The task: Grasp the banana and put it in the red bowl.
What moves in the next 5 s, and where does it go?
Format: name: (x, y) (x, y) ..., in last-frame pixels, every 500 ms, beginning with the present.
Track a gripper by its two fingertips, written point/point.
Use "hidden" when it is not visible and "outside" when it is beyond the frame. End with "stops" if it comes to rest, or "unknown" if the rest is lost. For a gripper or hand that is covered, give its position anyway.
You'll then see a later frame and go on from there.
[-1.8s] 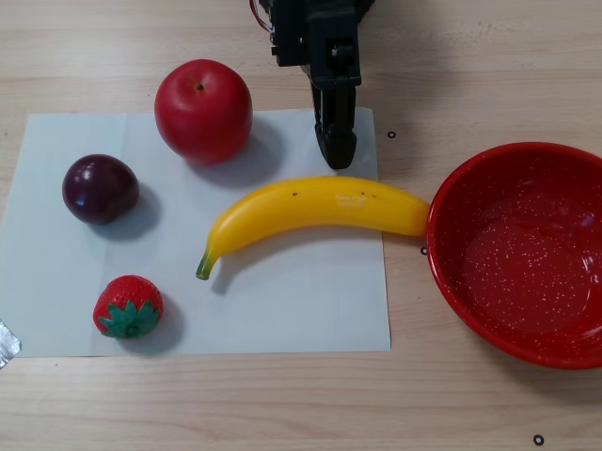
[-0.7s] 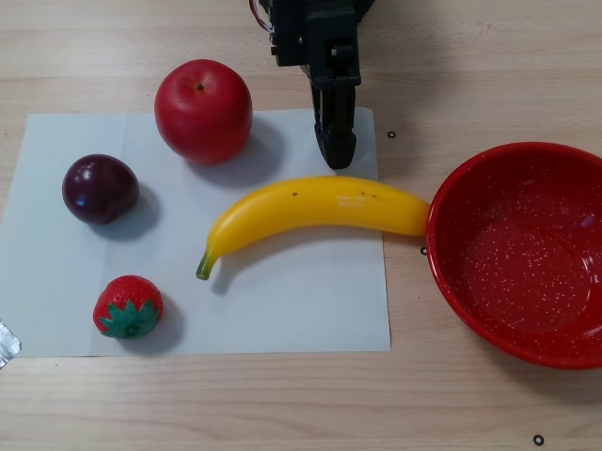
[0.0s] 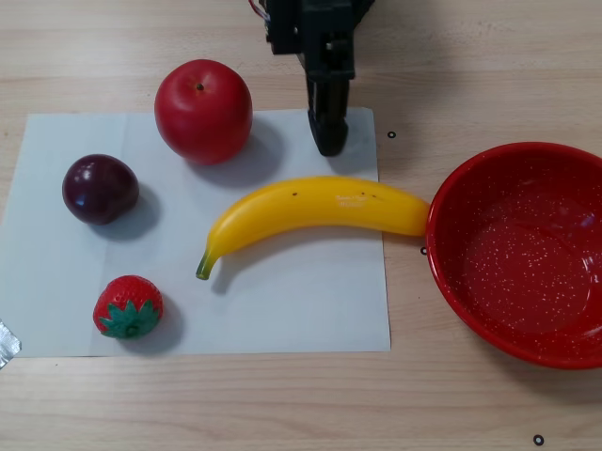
black gripper: (329, 148)/(330, 153) (317, 114)/(317, 118) (311, 110)/(310, 115) (313, 124)/(315, 185) (313, 148)/(314, 238) (323, 164)/(326, 264) (320, 179)/(325, 287) (321, 184)/(326, 292) (320, 184)/(325, 291) (316, 179)/(318, 268) (311, 179)/(312, 248)

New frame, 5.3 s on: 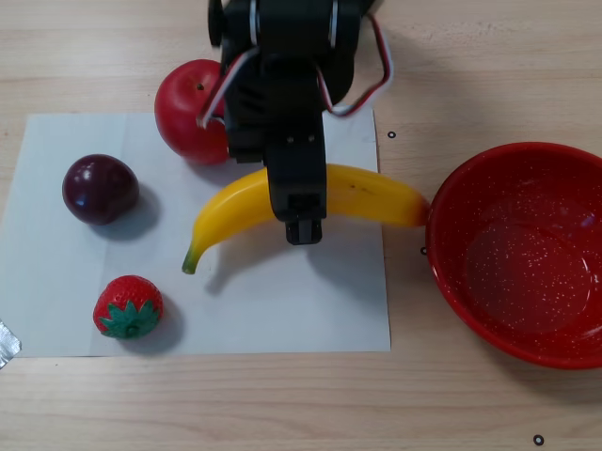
yellow banana: (304, 199) (291, 196) (333, 183) (459, 160) (550, 170) (567, 243) (568, 239) stops
black gripper: (304, 172)/(304, 241) (289, 174)/(287, 240) (324, 163)/(334, 228) (423, 145)/(463, 206) (496, 148)/(560, 200) (515, 192)/(590, 242) (525, 202)/(565, 228) (475, 185)/(497, 202) (411, 165)/(423, 176) (347, 144)/(349, 150) (338, 160)/(339, 166)

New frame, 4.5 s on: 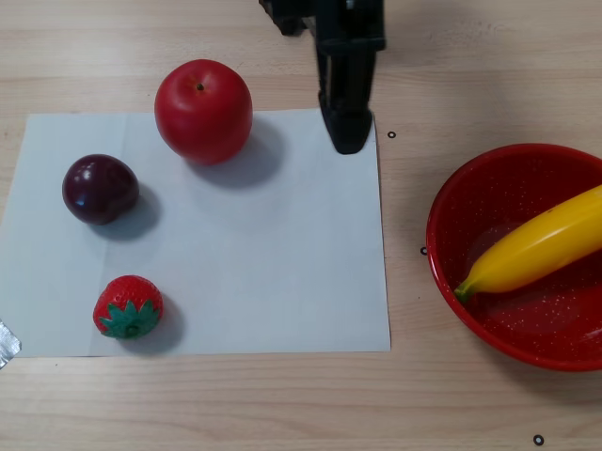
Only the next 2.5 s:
black gripper: (347, 144)/(349, 150) (338, 160)/(339, 166) (331, 169)/(331, 175) (327, 167)/(328, 172) (324, 164)/(324, 170) (322, 163)/(322, 168)

